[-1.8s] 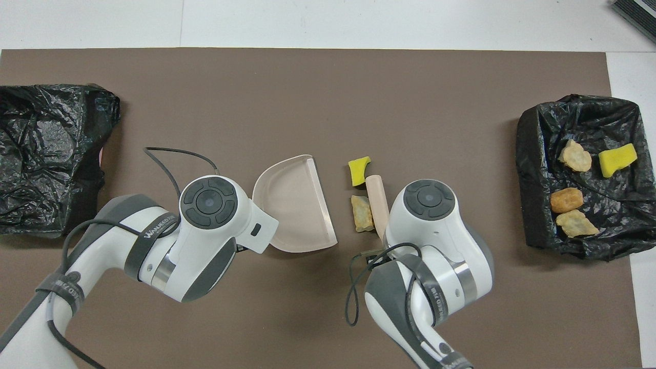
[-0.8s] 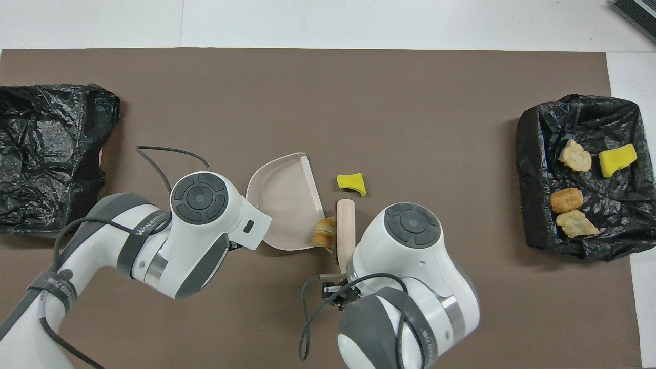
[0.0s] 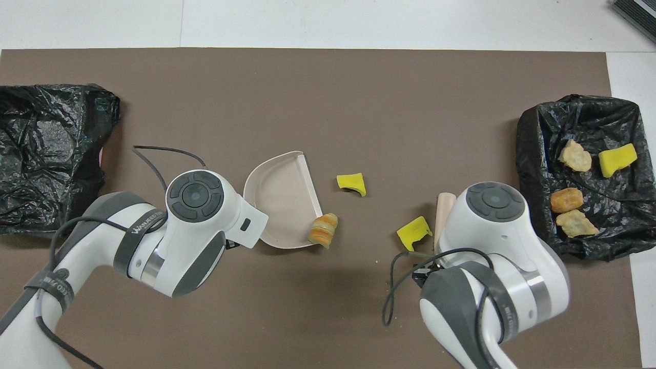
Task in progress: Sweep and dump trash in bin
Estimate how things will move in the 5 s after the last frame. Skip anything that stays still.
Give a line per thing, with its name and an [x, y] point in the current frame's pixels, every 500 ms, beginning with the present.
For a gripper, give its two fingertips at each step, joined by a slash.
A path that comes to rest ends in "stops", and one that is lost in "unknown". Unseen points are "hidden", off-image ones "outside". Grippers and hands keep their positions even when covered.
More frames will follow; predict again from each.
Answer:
beige dustpan: [278, 204] [278, 204] [278, 204] [277, 204] [276, 203] [276, 203] [276, 203] [275, 203] [274, 203] [270, 204] [256, 204]
beige hand brush: [439, 260] [447, 271] [406, 259] [350, 246] [326, 256] [330, 255] [350, 228] [345, 215] [319, 230] [319, 239] [343, 217]
bread piece: [323, 231] [323, 231] [321, 230] [306, 228] [279, 226] [275, 223] [275, 223] [273, 223] [270, 223] [268, 222] [256, 220]
small yellow sponge piece: [352, 183] [352, 183] [347, 182] [327, 176] [313, 176] [313, 176] [313, 176] [306, 181] [291, 190] hidden [277, 199]
larger yellow sponge piece: [414, 233] [414, 233] [381, 227] [328, 217] [303, 226] [303, 227] [321, 219] [326, 212] hidden hidden [315, 215]
robot's left gripper: [231, 225]/[228, 212] [231, 225]/[228, 212] [231, 225]/[228, 212] [230, 225]/[226, 212] [229, 224]/[225, 212] [229, 224]/[225, 212] [229, 224]/[225, 212] [229, 224]/[225, 212] [228, 224]/[225, 212] [223, 222]/[220, 210] [209, 217]/[207, 204]
robot's right gripper: [444, 294]/[432, 292] [453, 304]/[441, 301] [415, 285]/[405, 285] [352, 272]/[342, 273] [328, 287]/[317, 288] [345, 289]/[334, 291] [376, 256]/[365, 259] [362, 229]/[352, 233] [331, 251]/[321, 255] [341, 263]/[331, 267] [360, 248]/[349, 251]

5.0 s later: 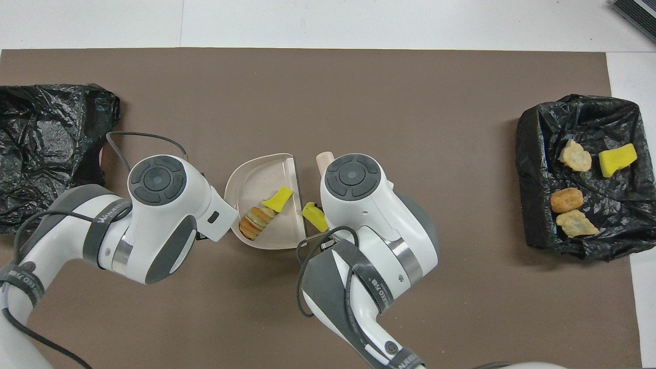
beige dustpan: [256, 204] [253, 203] [253, 203] [253, 203] [253, 203] [240, 191] [184, 159] [97, 134] [44, 139] [0, 143] [0, 147]
beige hand brush: [343, 217] [341, 222] [304, 227] [292, 239] [318, 257] [328, 263] [319, 277] [301, 298] stops
bread piece: [256, 220] [253, 219] [253, 220] [252, 220] [251, 220] [237, 209] [183, 180] [109, 158] hidden hidden hidden
small yellow sponge piece: [277, 199] [274, 199] [272, 200] [268, 196] [266, 188] [252, 176] [196, 143] [117, 116] hidden hidden hidden
larger yellow sponge piece: [315, 215] [328, 210] [292, 212] [272, 215] [279, 218] [265, 208] [212, 177] [127, 150] [59, 159] [2, 168] [6, 179]
robot's left gripper: [209, 217]/[207, 204] [205, 215]/[204, 202] [206, 216]/[204, 203] [206, 216]/[204, 203] [206, 216]/[204, 203] [195, 204]/[195, 191] [125, 173]/[123, 159] [13, 160]/[8, 145] outside outside outside
robot's right gripper: [360, 248]/[349, 251] [359, 258]/[347, 260] [314, 261]/[302, 263] [296, 278]/[285, 278] [332, 291]/[321, 292] [344, 292]/[332, 293] [327, 310]/[315, 311] [310, 334]/[299, 335] [321, 327]/[286, 328] [349, 286]/[306, 287] [403, 222]/[357, 229]

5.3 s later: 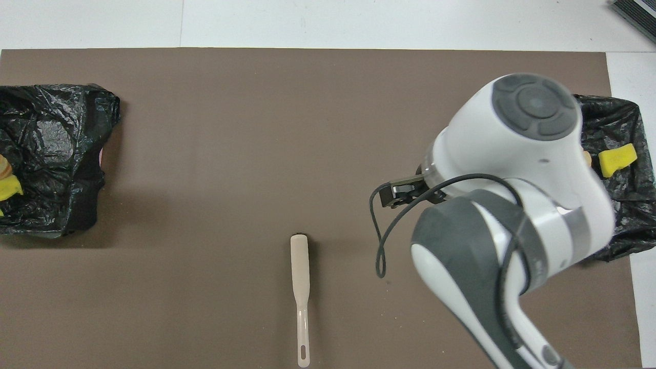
beige dustpan: hidden hidden hidden [29, 138] [121, 132] [220, 131] [269, 139] [301, 148] stops
bread piece: [2, 167] [17, 152] [18, 153] [18, 153] [18, 153] hidden hidden [18, 153] [18, 153] [18, 153] hidden
robot's left gripper: outside outside outside outside [58, 160]/[51, 145] [191, 171]/[178, 163] [271, 173]/[257, 170] [302, 183]/[289, 182] [307, 183]/[293, 183] [309, 172]/[271, 171] [241, 150]/[197, 145]
robot's right gripper: [445, 192]/[398, 200] [539, 163]/[487, 170] [619, 162]/[565, 167] [626, 167]/[569, 171] [628, 168]/[570, 172] [622, 172]/[565, 177] [615, 188]/[559, 194] stops

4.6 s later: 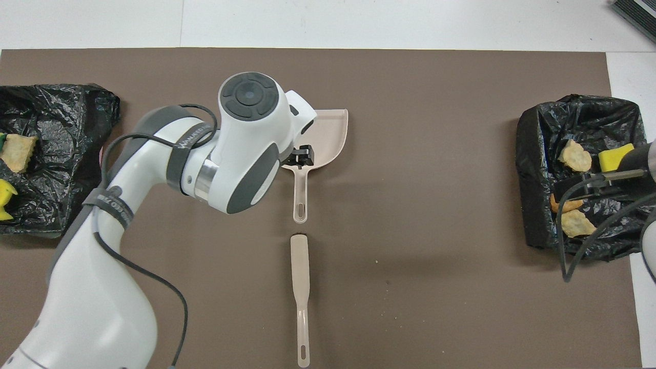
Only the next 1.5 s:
robot's left gripper: [297, 164]/[257, 163] [212, 151]/[166, 143] [113, 172]/[55, 160] [74, 178]/[11, 167]
robot's right gripper: [615, 190]/[559, 195] [615, 190]/[559, 195] [615, 190]/[559, 196] [604, 205]/[548, 211]

